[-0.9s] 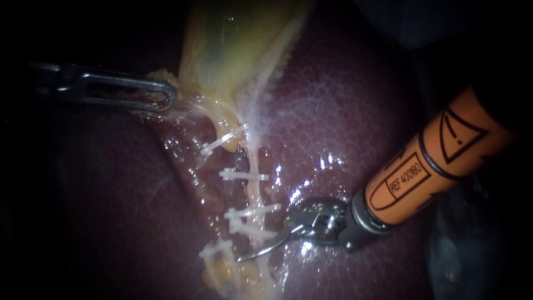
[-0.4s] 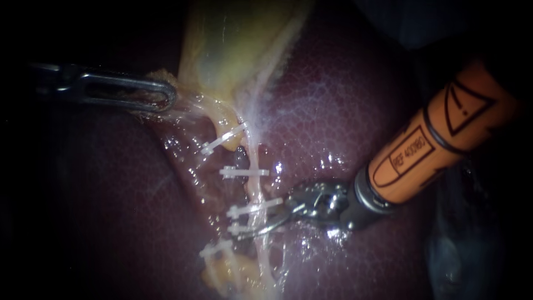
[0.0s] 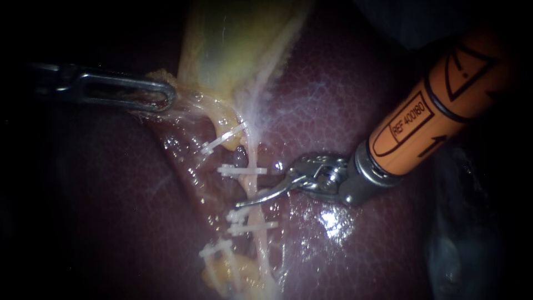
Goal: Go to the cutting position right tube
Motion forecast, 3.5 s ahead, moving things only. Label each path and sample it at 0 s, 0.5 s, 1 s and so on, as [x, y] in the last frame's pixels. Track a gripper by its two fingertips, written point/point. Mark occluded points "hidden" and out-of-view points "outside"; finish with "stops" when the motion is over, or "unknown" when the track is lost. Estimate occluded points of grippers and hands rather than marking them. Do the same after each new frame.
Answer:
pale tube with white clips: [253, 195] [242, 194] [233, 193] [242, 188] [251, 183] [247, 188] [242, 192] [240, 195]
right gripper: [233, 207]/[232, 182] [222, 206]/[213, 181] [208, 202]/[195, 174] [215, 189]/[203, 166] [222, 176]/[211, 158] [217, 192]/[205, 171] [213, 208]/[200, 184] [210, 217]/[197, 192]

